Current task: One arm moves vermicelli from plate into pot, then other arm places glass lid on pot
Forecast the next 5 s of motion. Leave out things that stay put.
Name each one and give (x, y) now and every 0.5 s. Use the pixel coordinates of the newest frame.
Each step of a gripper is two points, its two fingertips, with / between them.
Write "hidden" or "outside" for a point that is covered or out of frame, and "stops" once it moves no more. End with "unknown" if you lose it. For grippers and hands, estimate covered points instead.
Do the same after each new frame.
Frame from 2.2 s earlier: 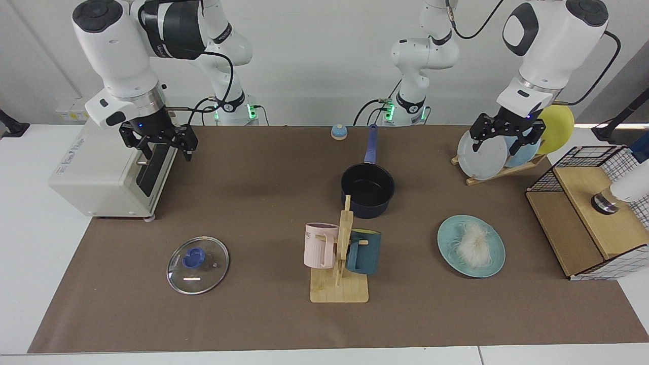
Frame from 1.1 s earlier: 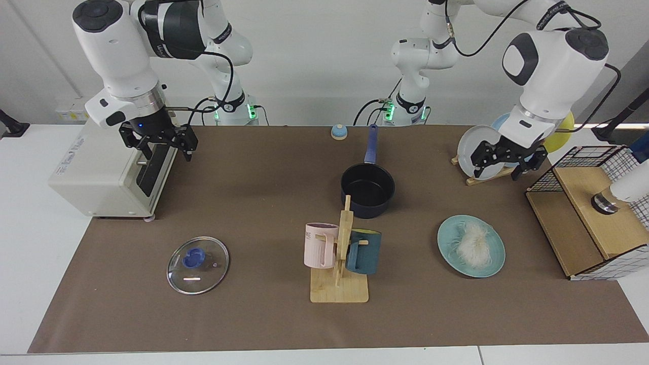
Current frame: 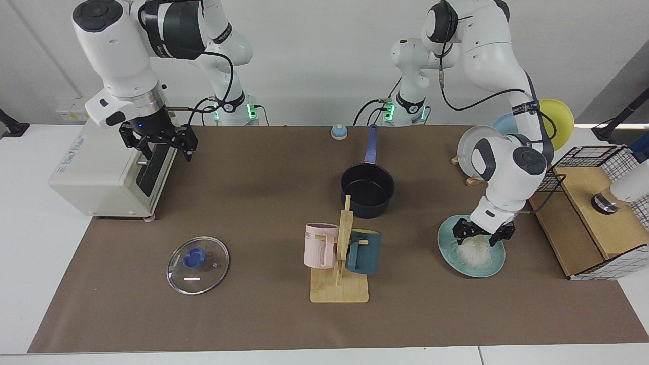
white vermicelli bundle: (474, 248) (475, 251) (481, 255) (494, 249) (479, 208) (443, 181) (408, 177) (378, 184) (372, 192) stops
robot's left gripper: (460, 242)/(490, 244) (459, 248)/(482, 249) (467, 252)/(475, 253) (483, 249)/(492, 250) (471, 203)/(480, 204) (436, 178)/(445, 179) (392, 171)/(400, 171) (372, 184)/(380, 183) (364, 192)/(372, 193) (360, 192)/(380, 192) (372, 177)/(402, 175)
robot's right gripper: (152, 158)/(189, 159) (152, 158)/(189, 160) (152, 158)/(189, 160) (152, 158)/(189, 160) (151, 159)/(188, 161) (151, 160)/(188, 161) (149, 168)/(186, 169) (151, 222)/(188, 223) (167, 270)/(201, 270) (186, 269)/(218, 268) (182, 266)/(214, 265)

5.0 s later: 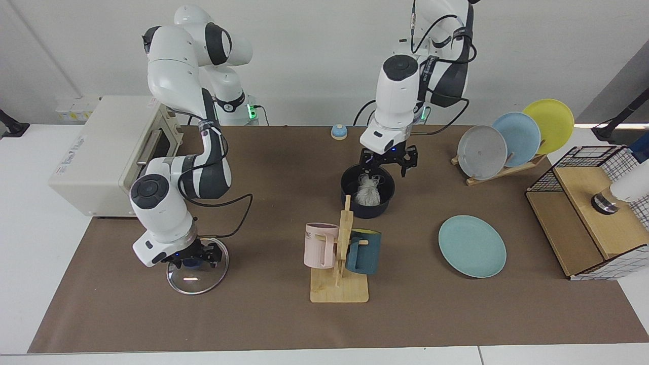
glass lid with blue knob: (198, 265) (199, 265) (197, 261) (201, 242) (259, 203) (319, 179) (348, 178) (359, 181) (365, 182) stops
robot's left gripper: (370, 178)/(400, 176) (452, 186)/(485, 188) (483, 165)/(517, 166) (483, 148)/(518, 148) (477, 148)/(511, 148) stops
robot's right gripper: (182, 266)/(214, 266) (186, 265)/(212, 265) (192, 265)/(205, 264) (191, 248)/(206, 248) (251, 203)/(266, 204) (312, 180)/(325, 181) (342, 182)/(355, 183) (353, 185)/(365, 186) (359, 187)/(371, 188) stops

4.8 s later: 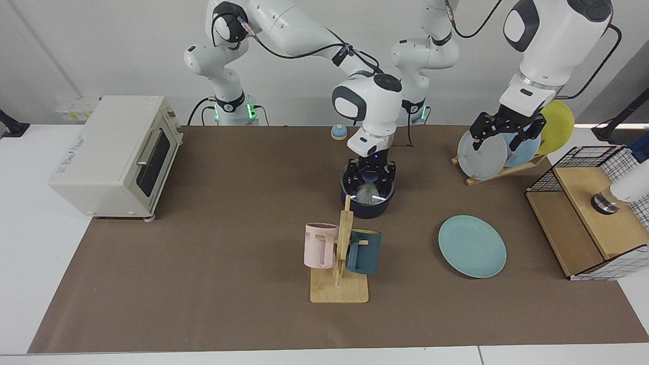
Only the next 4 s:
robot's right gripper: (362, 187)/(374, 187) (362, 187)/(374, 188) (362, 189)/(374, 190) (353, 189)/(380, 191) (319, 175)/(351, 180) (225, 164)/(260, 172) (174, 157)/(210, 163) stops

